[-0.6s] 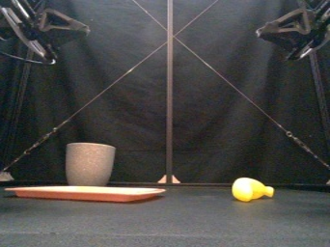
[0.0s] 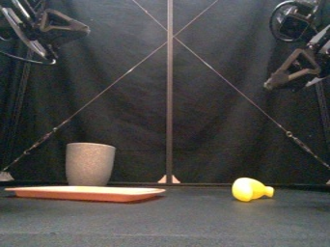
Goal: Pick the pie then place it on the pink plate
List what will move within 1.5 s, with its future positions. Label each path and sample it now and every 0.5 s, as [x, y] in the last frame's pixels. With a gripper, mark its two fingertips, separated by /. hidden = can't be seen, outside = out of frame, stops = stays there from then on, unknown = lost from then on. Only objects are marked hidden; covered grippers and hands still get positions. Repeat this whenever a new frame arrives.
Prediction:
left gripper: [89, 28]/[88, 32] [91, 22]/[90, 26] stops
right gripper: [265, 85]/[269, 89] [295, 125]/[301, 128] outside outside

